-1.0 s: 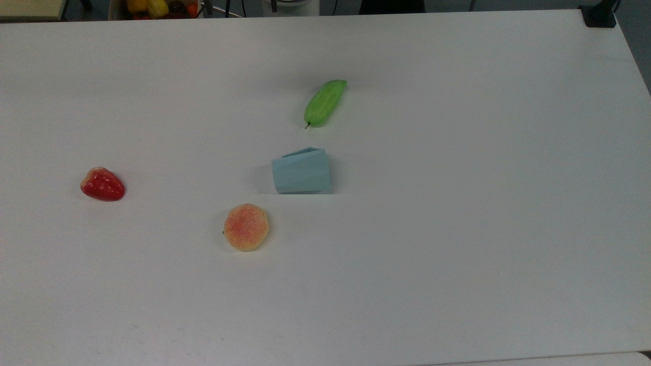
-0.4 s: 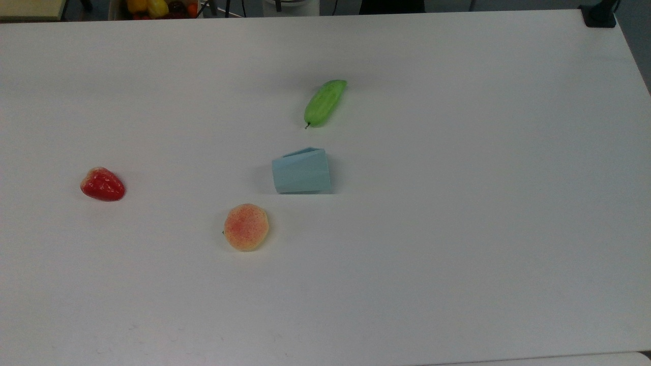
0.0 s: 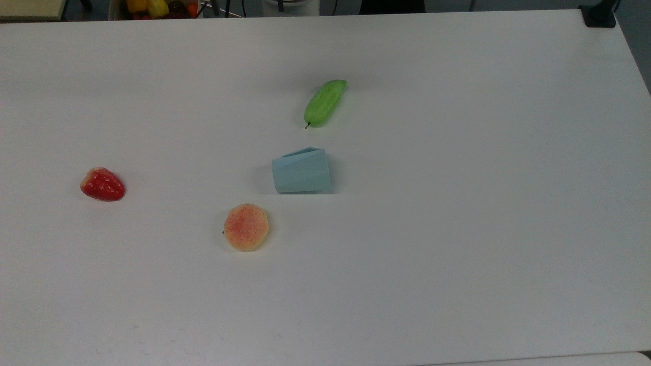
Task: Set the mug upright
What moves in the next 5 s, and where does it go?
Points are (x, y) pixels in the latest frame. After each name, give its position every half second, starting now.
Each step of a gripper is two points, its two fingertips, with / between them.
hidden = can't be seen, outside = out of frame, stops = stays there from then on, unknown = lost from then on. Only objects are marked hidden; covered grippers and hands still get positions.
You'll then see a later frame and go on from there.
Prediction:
gripper: (221, 13)/(278, 10) (222, 15)/(279, 11) (234, 23)/(291, 19) (254, 26)/(311, 29) (260, 18)/(319, 25) (306, 61)/(358, 82) (316, 128)/(361, 149) (310, 148)/(349, 165) (286, 155)/(321, 172) (283, 162)/(297, 169) (282, 163)/(287, 166)

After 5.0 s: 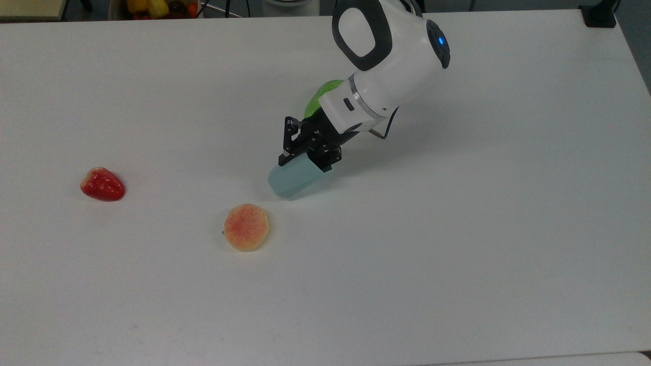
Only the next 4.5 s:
light blue hexagonal mug: (298, 172) (313, 153) (286, 122) (258, 107) (245, 122) (241, 131) stops
gripper: (282, 163)/(287, 166) (292, 145)/(297, 147) (277, 123)/(282, 123) (238, 111)/(243, 111) (228, 130)/(232, 129) (225, 141)/(230, 139) (213, 147)/(240, 139) (185, 94)/(237, 85) (207, 3)/(265, 4) outside

